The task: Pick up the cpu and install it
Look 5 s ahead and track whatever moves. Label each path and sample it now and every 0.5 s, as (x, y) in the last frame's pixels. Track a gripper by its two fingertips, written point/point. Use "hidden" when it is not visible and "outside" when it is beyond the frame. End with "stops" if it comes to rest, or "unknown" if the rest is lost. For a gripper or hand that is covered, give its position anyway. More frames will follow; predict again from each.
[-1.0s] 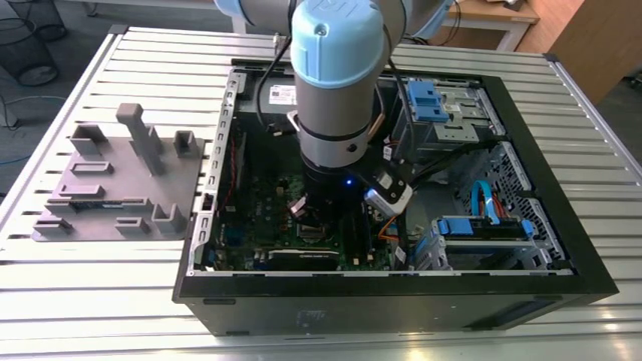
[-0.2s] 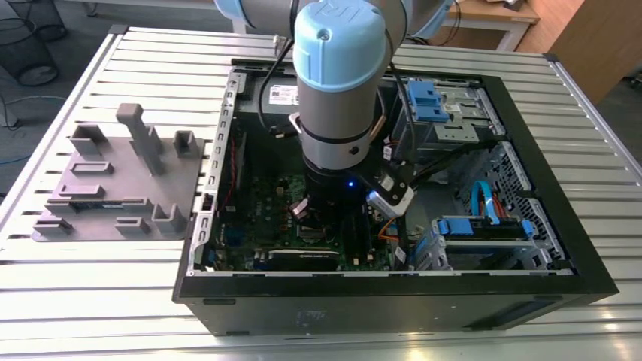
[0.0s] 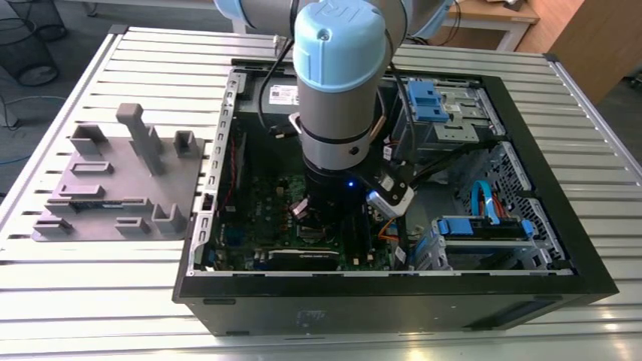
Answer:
gripper: (339, 239)/(339, 239) (338, 238)/(337, 238) (338, 238)/(337, 238) (338, 236)/(338, 236) (338, 233)/(338, 234) (339, 231)/(338, 231) (339, 228)/(339, 228) (339, 227)/(339, 227) (338, 227)/(338, 227) (331, 227)/(330, 227) (330, 227)/(329, 227)

